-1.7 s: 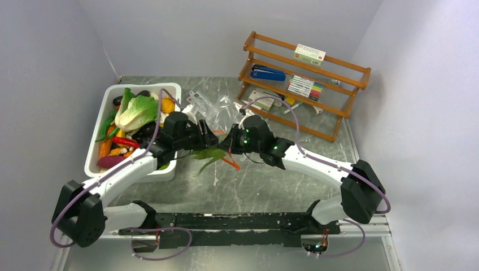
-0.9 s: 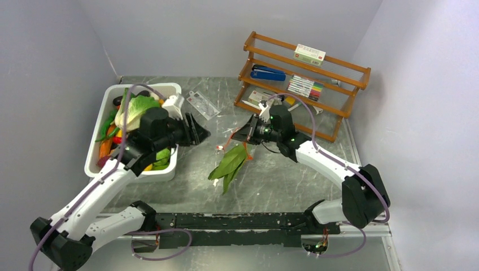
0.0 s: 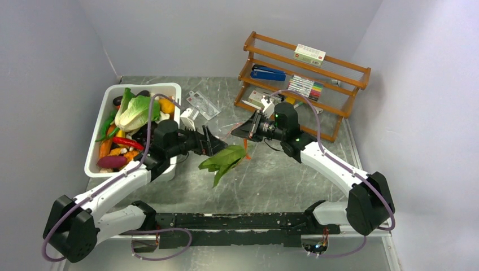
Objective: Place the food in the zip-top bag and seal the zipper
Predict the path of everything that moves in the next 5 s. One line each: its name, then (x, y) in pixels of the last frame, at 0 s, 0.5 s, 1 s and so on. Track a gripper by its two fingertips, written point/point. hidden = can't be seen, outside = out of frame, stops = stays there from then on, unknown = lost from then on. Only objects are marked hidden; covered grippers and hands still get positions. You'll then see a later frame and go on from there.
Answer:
clear zip-top bag with orange zipper: (234, 144) (233, 148) (231, 151) (224, 141) (231, 140) (234, 137) stops
bunch of green leaves: (224, 161) (225, 162) (228, 161) (246, 153) (238, 152) (234, 150) (235, 147) (234, 145) (230, 147) stops
robot's left gripper: (214, 141)/(227, 145) (218, 141)/(225, 143) (223, 142)/(224, 142) (226, 115)/(227, 115) (216, 136)/(217, 135) (208, 144)/(213, 144) (213, 150)/(217, 150) (219, 141)/(224, 143) (223, 135)/(230, 137) (218, 128)/(226, 130) (224, 121)/(225, 121)
robot's right gripper: (232, 132)/(232, 132) (232, 135)/(233, 135) (236, 138)/(237, 138) (235, 142)/(236, 142) (236, 135)/(237, 135) (238, 128)/(239, 128) (235, 118)/(235, 119) (236, 117)/(236, 118) (235, 121)/(236, 122) (236, 128)/(237, 129) (235, 136)/(236, 136)

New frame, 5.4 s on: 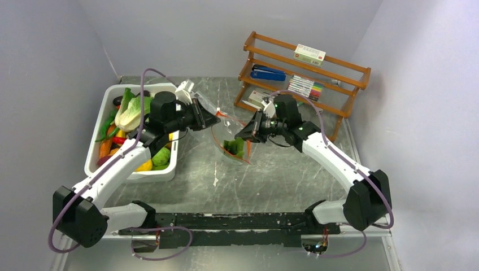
clear zip-top bag with orange zipper: (231, 136) (234, 137) (236, 138) (239, 137) (241, 137) (243, 137) (245, 136) (248, 136) stops
bunch of green leaves: (234, 147) (232, 145) (232, 145) (233, 147) (235, 148) (237, 149) (239, 151) (241, 152) (242, 153) (246, 153) (249, 154)
robot's left gripper: (219, 119)/(220, 119) (223, 122)/(224, 122) (218, 120)/(223, 119) (207, 132)/(219, 132) (219, 131)/(226, 130) (231, 129)/(240, 130) (235, 131)/(243, 124) (236, 129)/(237, 128) stops
robot's right gripper: (235, 136)/(236, 137) (241, 130)/(241, 131) (243, 129)/(244, 130) (255, 131)/(256, 131) (256, 137)/(257, 137) (255, 134)/(256, 134) (253, 131)/(253, 131) (251, 133)/(254, 133) (254, 150)/(263, 150) (242, 168)/(253, 168) (233, 162)/(244, 164)

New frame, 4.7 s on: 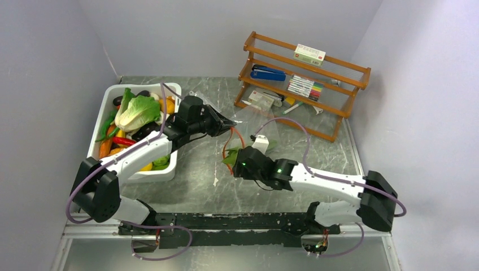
clear zip-top bag with orange zipper: (251, 135) (250, 135) (250, 133) (250, 130) (249, 132) (247, 134) (246, 135) (245, 137) (244, 139) (244, 141) (245, 143)
bunch of green leaves: (248, 153) (249, 154) (249, 150) (248, 143) (247, 143) (246, 144) (244, 144) (243, 145) (242, 146) (242, 149) (242, 152)
robot's left gripper: (235, 126)/(236, 124) (233, 127)/(234, 126) (233, 113)/(234, 111) (228, 118)/(229, 117) (228, 117)/(229, 115) (224, 124)/(225, 122) (224, 121)/(229, 119) (211, 131)/(223, 130) (222, 149)/(224, 149) (223, 138)/(226, 138) (224, 134)/(230, 135)
robot's right gripper: (233, 168)/(245, 169) (237, 161)/(242, 162) (242, 133)/(243, 133) (254, 144)/(255, 144) (255, 136)/(256, 136) (255, 136)/(256, 136) (256, 134)/(257, 134) (246, 132)/(247, 132) (242, 131)/(243, 131) (235, 141)/(236, 141) (233, 139)/(234, 139)

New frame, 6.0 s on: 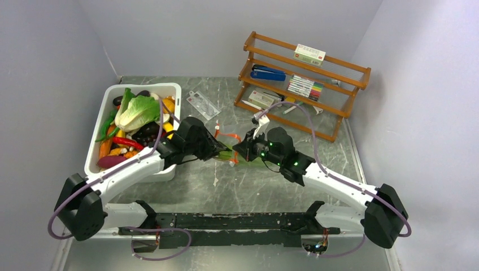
clear zip-top bag with orange zipper: (245, 147) (243, 146) (241, 146) (239, 145) (237, 145) (235, 144) (233, 144) (230, 144) (228, 143) stops
bunch of green leaves: (241, 158) (238, 157) (235, 156) (233, 155) (230, 154) (227, 153) (224, 152) (222, 152) (219, 151) stops
robot's left gripper: (219, 152)/(224, 148) (221, 166)/(227, 159) (226, 170)/(234, 162) (226, 171)/(232, 162) (224, 170)/(230, 161) (232, 159)/(233, 158) (236, 152)/(237, 151) (239, 153)/(242, 152) (229, 148)/(240, 145) (215, 143)/(226, 141) (166, 105)/(183, 99)
robot's right gripper: (233, 147)/(234, 146) (237, 162)/(238, 162) (236, 161)/(237, 161) (236, 161)/(236, 161) (233, 162)/(233, 161) (231, 162)/(231, 162) (229, 164)/(229, 164) (227, 164)/(227, 164) (233, 158)/(234, 157) (235, 153)/(236, 153) (234, 140)/(234, 140)

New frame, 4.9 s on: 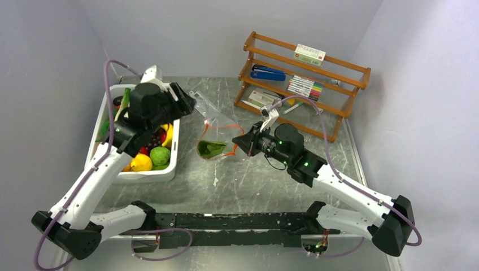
clear zip-top bag with orange zipper: (225, 142) (230, 150) (236, 155) (240, 156) (240, 156) (240, 156) (239, 156) (239, 156) (240, 156) (236, 154) (234, 153)
bunch of green leaves: (214, 149) (226, 156) (235, 161) (239, 162) (240, 162) (240, 162) (239, 162) (239, 162) (240, 163) (236, 160) (234, 160)
yellow lemon-like fruit: (141, 163) (141, 163) (141, 163) (141, 163) (142, 163) (142, 163) (143, 163) (138, 162) (138, 143) (173, 128) (194, 139)
robot's left gripper: (180, 106)/(195, 101) (140, 115)/(155, 106) (133, 151)/(146, 136) (130, 171)/(146, 154) (134, 173)/(147, 162) (135, 164)/(148, 152) (140, 168)/(150, 158) (139, 165)/(143, 162) (133, 152)/(138, 147) (167, 133)/(171, 132) (188, 147)/(190, 146)

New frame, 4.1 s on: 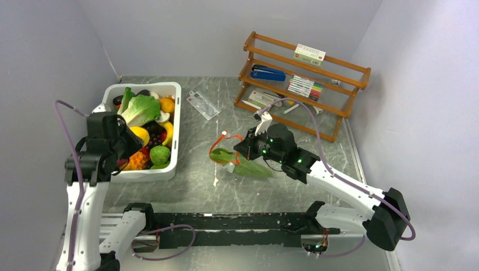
clear zip-top bag with orange zipper: (240, 156) (235, 153) (234, 153) (231, 153) (227, 151) (223, 153) (224, 149) stops
bunch of green leaves: (240, 163) (235, 160) (233, 160) (230, 161) (226, 158) (222, 161) (223, 157) (225, 155) stops
yellow lemon-like fruit: (138, 136) (181, 130) (198, 141) (209, 146) (219, 142) (233, 150) (235, 147) (239, 147) stops
robot's left gripper: (136, 144)/(141, 141) (176, 138)/(180, 137) (190, 148)/(192, 147) (204, 154)/(205, 153) (212, 149)/(216, 148) (201, 135)/(213, 135) (162, 133)/(184, 125) (149, 151)/(171, 139) (146, 157)/(164, 144) (149, 158)/(167, 146) (152, 161)/(167, 151)
robot's right gripper: (234, 147)/(235, 146) (233, 142)/(234, 142) (232, 142)/(232, 142) (224, 143)/(225, 143) (222, 143)/(223, 142) (225, 142)/(225, 141) (230, 138)/(230, 138) stops

